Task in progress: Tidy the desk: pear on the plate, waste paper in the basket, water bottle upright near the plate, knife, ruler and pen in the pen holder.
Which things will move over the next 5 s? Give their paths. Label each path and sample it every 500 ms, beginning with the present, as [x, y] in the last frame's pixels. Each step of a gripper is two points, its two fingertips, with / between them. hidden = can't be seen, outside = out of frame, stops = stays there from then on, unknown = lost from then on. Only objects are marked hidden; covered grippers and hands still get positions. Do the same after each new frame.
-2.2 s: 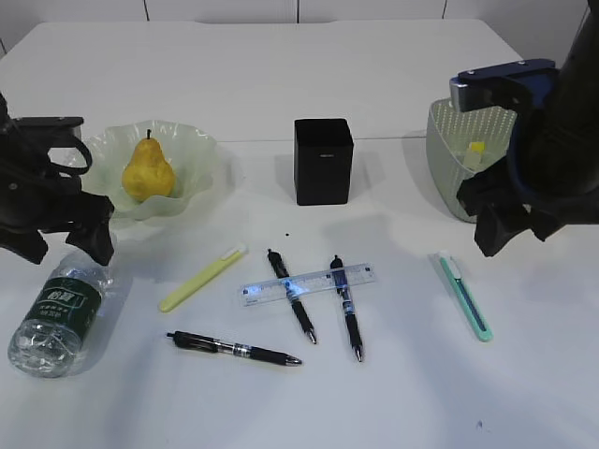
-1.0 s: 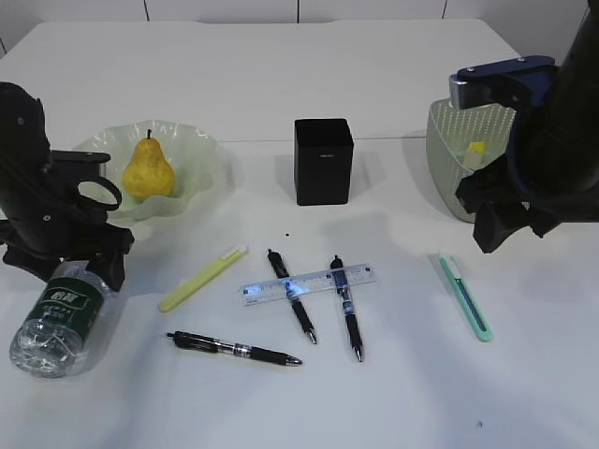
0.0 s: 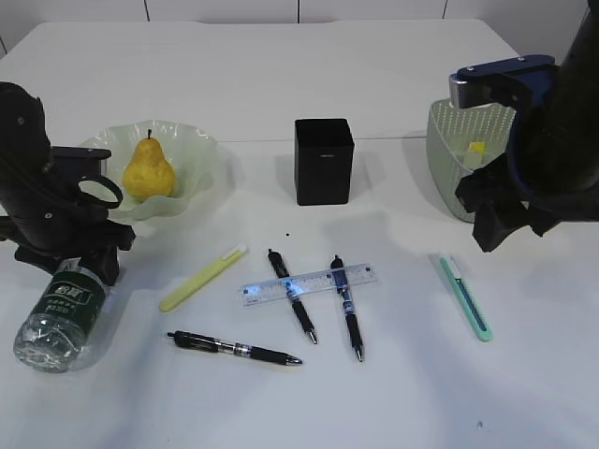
clear water bottle with green label: [66, 303] [63, 297] [38, 283] [39, 253] [56, 246] [74, 239] [92, 246] [130, 224] [132, 223] [127, 227] [109, 237]
robot's left gripper: [72, 273]/[107, 275] [67, 262]/[103, 264] [33, 247]/[71, 251] [28, 223]/[67, 227] [36, 186]/[74, 189] [58, 194]/[93, 198] [81, 218]/[114, 225] [124, 200]/[152, 210] [125, 204]/[154, 215] [114, 210]/[151, 224] [110, 236]/[150, 251]

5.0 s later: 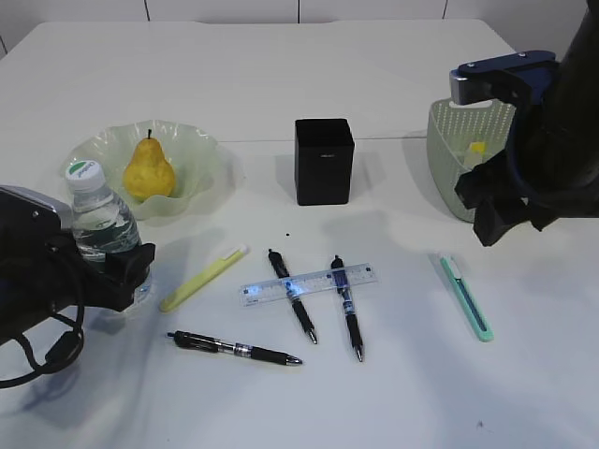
robot's left gripper: [110, 236]/[150, 251] [99, 194]/[142, 210] [80, 146]/[128, 164] [40, 103]/[92, 116] outside/[19, 144] outside outside outside outside outside outside
robot's right gripper: [486, 236]/[530, 222] [488, 236]/[533, 220] [488, 236]/[533, 220] [489, 236]/[533, 221] [490, 238]/[535, 222] [493, 241]/[537, 225] [493, 241]/[538, 225] [494, 242]/[539, 226] [493, 241]/[538, 226] [473, 262]/[515, 247] [449, 244]/[488, 233]

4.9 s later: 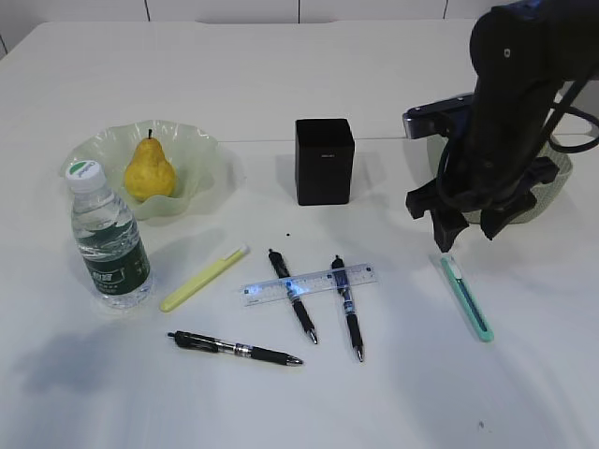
green utility knife: [465, 297] [465, 297] [465, 297] [465, 297] [466, 298] [466, 298] [463, 292] [454, 266] [432, 217] [390, 143] [356, 88]
robot's right gripper: [448, 245]/[487, 232] [450, 259]/[488, 251] [442, 267]/[478, 260] [441, 271]/[478, 265] [437, 276]/[473, 271] [445, 271]/[463, 268] [449, 270]/[458, 269] [447, 253]/[456, 252] [426, 188]/[435, 188] [387, 105]/[395, 105] [351, 43]/[359, 42]

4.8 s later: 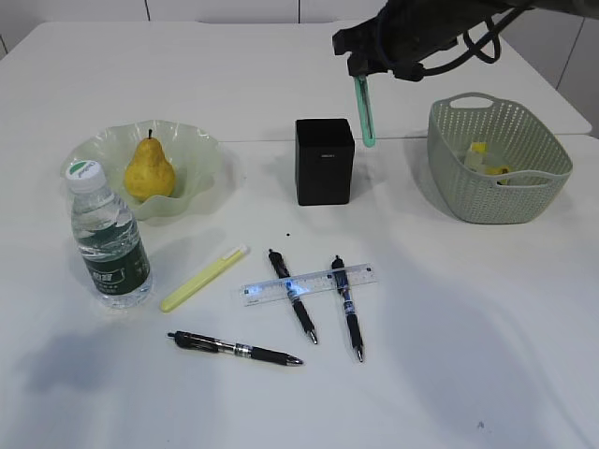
green utility knife: [363, 106] [342, 82] [324, 88] [320, 104] [319, 129] [313, 142] [308, 146] stops
robot's right gripper: [359, 67]/[367, 66] [336, 48]/[344, 47] [319, 57]/[326, 56] [316, 79]/[323, 78] [314, 105]/[323, 103] [309, 105]/[323, 103] [307, 51]/[324, 49] [314, 92]/[331, 90] [355, 76]/[376, 73] [364, 126]/[387, 117] [359, 130]/[384, 122]

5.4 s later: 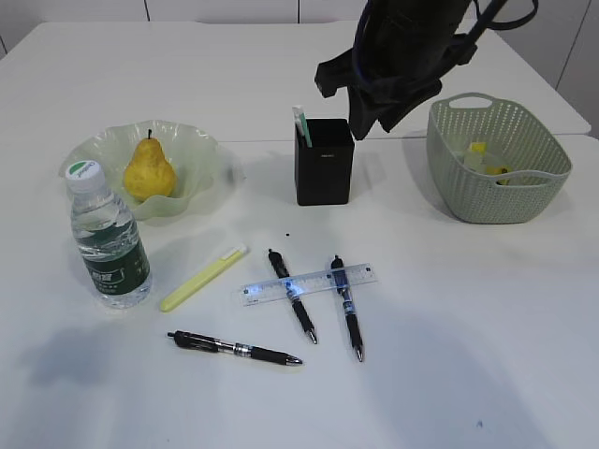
robot's left gripper: outside outside outside outside outside outside outside outside outside [91, 71]/[141, 86] [166, 126]/[205, 143]
robot's right gripper: [358, 130]/[383, 123] [312, 122]/[340, 129] [301, 107]/[328, 120] [301, 109]/[327, 122] [282, 102]/[307, 120] [283, 100]/[308, 118] [372, 120]/[399, 114] [400, 123]/[423, 113] [469, 163]/[493, 152] [476, 153]/[500, 141] [476, 152]/[500, 141]

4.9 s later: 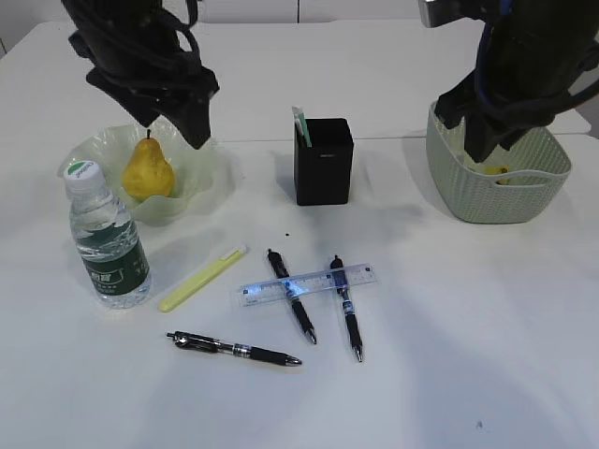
robot's left gripper: [157, 117]/[199, 134] [197, 154]/[228, 171] [213, 189]/[242, 204] [221, 213]/[249, 228] [221, 231]/[249, 246] [222, 237]/[250, 250] [218, 238]/[245, 253] [221, 240]/[248, 255] [222, 245]/[249, 260] [223, 248]/[245, 260] [227, 256]/[234, 261]

